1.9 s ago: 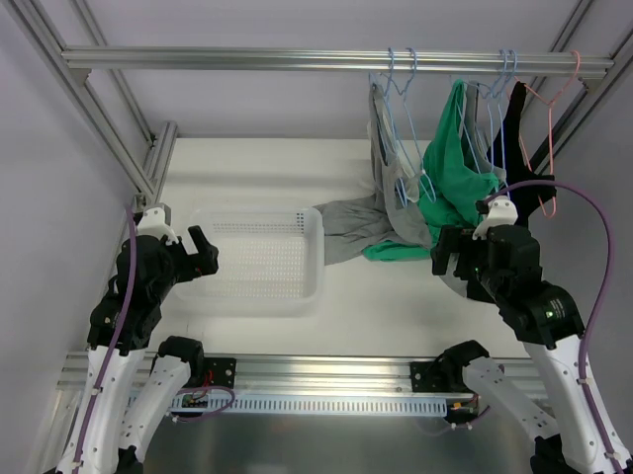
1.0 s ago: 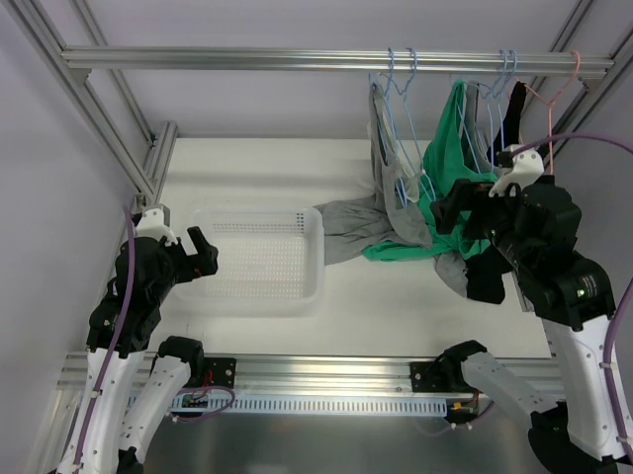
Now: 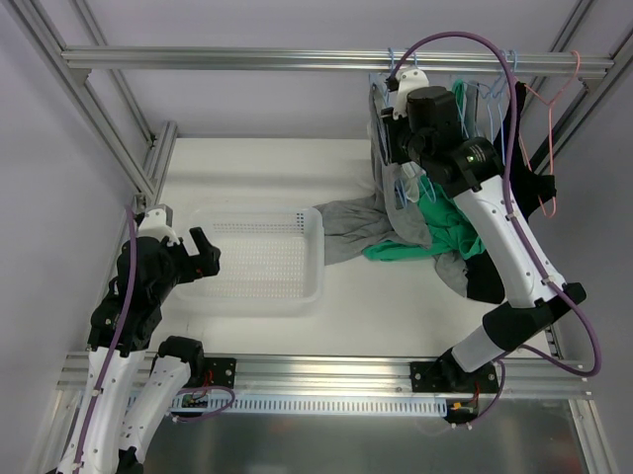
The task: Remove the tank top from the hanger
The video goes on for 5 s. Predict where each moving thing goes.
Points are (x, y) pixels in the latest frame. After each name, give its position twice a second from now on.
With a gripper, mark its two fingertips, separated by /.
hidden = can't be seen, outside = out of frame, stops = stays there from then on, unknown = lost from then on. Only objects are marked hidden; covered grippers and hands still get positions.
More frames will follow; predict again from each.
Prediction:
grey tank top: (378, 209) (378, 208) (380, 205) (379, 213) (396, 241) (401, 252) (401, 254) (399, 252) (391, 246) (387, 257) (384, 268)
blue wire hanger: (389, 128) (392, 126) (400, 122) (413, 172) (444, 229) (453, 248) (454, 252) (451, 251) (444, 253) (433, 222) (423, 190)
robot's left gripper: (181, 255)/(218, 249) (184, 254)/(220, 249) (185, 254)/(221, 249) (212, 249)/(244, 249) (329, 205)/(350, 228) (388, 186)/(404, 206) (390, 188)/(408, 210) (401, 199)/(402, 200) (367, 166)/(368, 167) (373, 173)/(374, 173) (388, 245)/(389, 245)
robot's right gripper: (389, 143)/(397, 140) (394, 134)/(394, 134) (402, 128)/(402, 128) (409, 182)/(409, 182) (458, 253)/(458, 253) (465, 278)/(465, 278) (467, 279)/(467, 279) (463, 277)/(463, 277) (457, 288)/(457, 288) (476, 311)/(476, 311) (442, 249)/(442, 249)

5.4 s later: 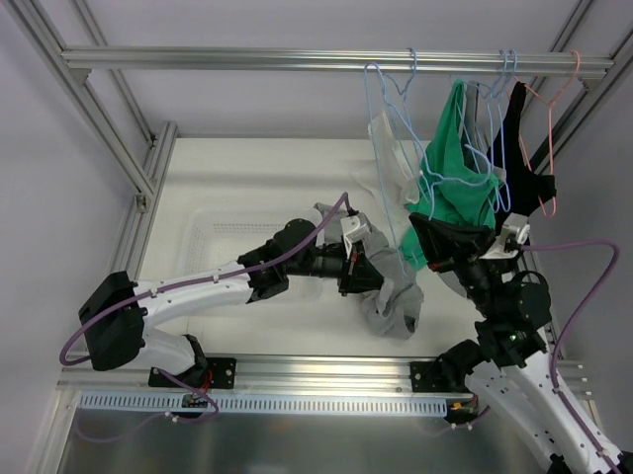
blue wire hanger: (415, 167) (439, 188) (430, 208) (407, 177) (390, 126) (379, 126) (372, 126) (375, 126) (374, 126) (371, 126) (367, 126)
robot's left gripper: (388, 283)/(388, 283) (363, 289)/(365, 291) (323, 237)/(355, 256) (258, 215)/(297, 222) (247, 234)/(286, 242) (258, 241)/(295, 251) (272, 247)/(306, 261) (329, 244)/(358, 267) (369, 275)/(393, 302) (371, 281)/(395, 306) (384, 296)/(385, 297)
robot's right gripper: (413, 214)/(413, 214) (468, 221)/(468, 221) (439, 249)/(439, 249) (407, 194)/(407, 194) (389, 134)/(389, 134) (378, 135)/(378, 135) (368, 152)/(392, 147) (423, 195)/(463, 182) (451, 261)/(491, 247) (443, 275)/(481, 262) (444, 276)/(481, 264)

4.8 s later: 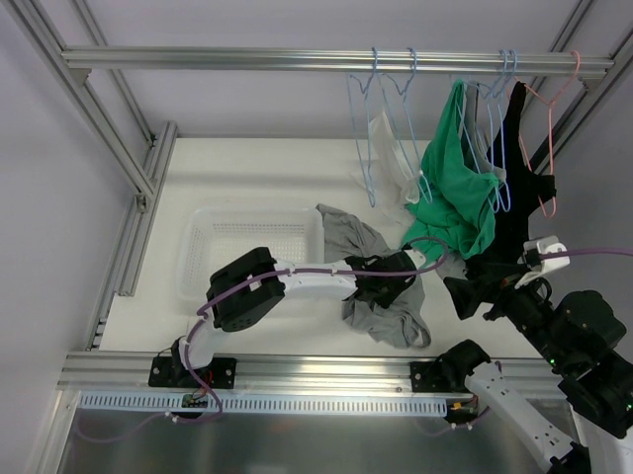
grey tank top: (376, 279) (370, 277) (367, 274) (345, 234) (273, 189) (245, 235) (247, 255) stops
robot's left gripper: (383, 291)/(389, 298) (379, 288)/(380, 289) (378, 256)/(380, 257) (339, 192)/(342, 193) (249, 154)/(252, 154) (240, 204)/(242, 204) (241, 236)/(246, 235) (230, 241)/(265, 232) (226, 217)/(264, 217) (211, 249)/(249, 256) (216, 255)/(253, 262)
robot's right gripper: (447, 277)/(485, 264) (442, 274)/(479, 262) (442, 272)/(479, 260) (442, 271)/(480, 260) (442, 270)/(480, 259) (429, 263)/(465, 252) (420, 256)/(456, 247) (415, 245)/(453, 237) (419, 182)/(459, 173) (404, 148)/(426, 142) (408, 138)/(409, 137)

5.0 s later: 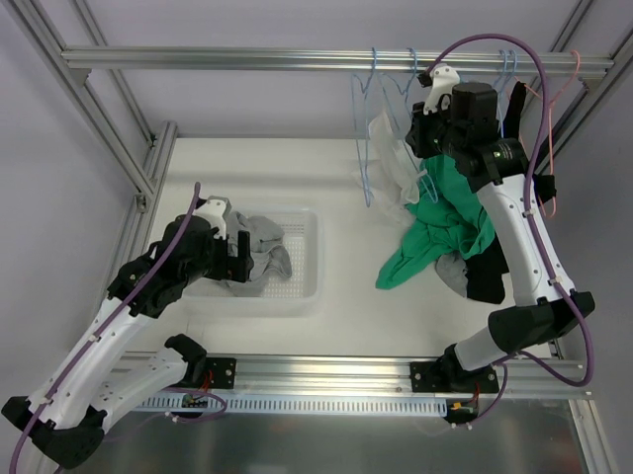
white tank top: (392, 173) (392, 172) (394, 168) (415, 202) (425, 252) (423, 259) (422, 260) (420, 259) (418, 258) (414, 256) (411, 253)
blue wire hanger: (410, 128) (411, 127) (420, 132) (462, 180) (488, 244) (482, 258) (479, 259) (475, 257) (472, 257) (469, 257) (465, 257)
robot's left gripper: (215, 254)/(252, 262) (218, 255)/(254, 262) (221, 254)/(257, 262) (274, 199)/(303, 219) (407, 161)/(426, 200) (434, 184)/(445, 213) (428, 177)/(441, 205) (428, 172)/(438, 192) (430, 177)/(433, 182) (422, 168)/(423, 169) (399, 148)/(399, 148)
robot's right gripper: (408, 138)/(410, 137) (409, 138)/(409, 138) (417, 143)/(417, 143) (461, 216)/(461, 216) (482, 278)/(482, 278) (476, 290)/(476, 290) (473, 292)/(473, 292) (468, 290)/(468, 290) (466, 291)/(466, 291) (465, 289)/(465, 289) (469, 301)/(469, 301)

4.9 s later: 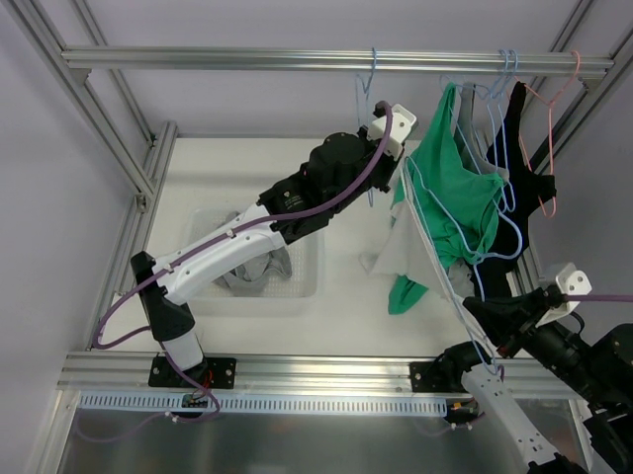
white tank top: (410, 253) (412, 253) (408, 273) (399, 276) (394, 291) (388, 303) stops
blue wire hanger: (464, 258) (475, 256) (483, 189) (485, 141) (473, 169) (463, 206) (443, 171) (418, 134) (397, 126) stops
robot's left gripper: (401, 149)/(402, 150) (406, 158)/(407, 159) (419, 224)/(420, 224) (411, 255)/(411, 255) (397, 270)/(397, 270) (378, 261)/(405, 285) (355, 250)/(383, 278) (317, 266)/(344, 294) (313, 273)/(340, 299) (319, 276)/(346, 302) (348, 273)/(375, 299)
robot's right gripper: (467, 298)/(467, 298) (475, 295)/(475, 295) (472, 248)/(472, 248) (458, 203)/(458, 203) (467, 198)/(467, 198) (456, 249)/(456, 249) (439, 188)/(439, 188) (411, 140)/(411, 140) (392, 141)/(392, 141) (379, 154)/(405, 149) (430, 194)/(472, 185)

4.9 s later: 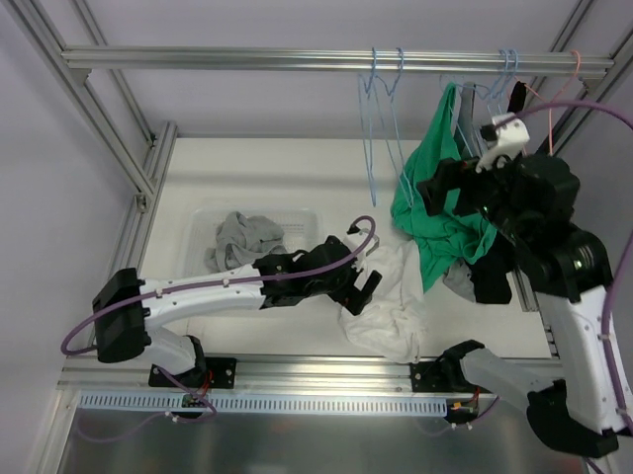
white tank top: (387, 306) (387, 306) (386, 309) (376, 314) (370, 303) (364, 312) (361, 313) (343, 293) (325, 217) (276, 203) (277, 263)
green tank top: (442, 198) (442, 198) (442, 198) (441, 198) (438, 202) (436, 206) (435, 208) stops
robot's left gripper: (343, 273)/(371, 299) (381, 276)/(407, 302) (394, 297)/(403, 307) (388, 296)/(389, 298) (376, 281)/(378, 283) (357, 296)/(364, 303) (351, 310)/(353, 312) (347, 270)/(349, 271) (317, 192)/(320, 193) (269, 174)/(272, 175) (266, 254)/(269, 254)
robot's right gripper: (420, 183)/(461, 173) (465, 250)/(510, 242) (465, 260)/(509, 250) (463, 261)/(507, 251) (462, 261)/(507, 251) (459, 262)/(502, 251) (454, 263)/(496, 250) (453, 262)/(495, 250) (454, 262)/(496, 250) (453, 262)/(496, 250) (449, 260)/(491, 247)

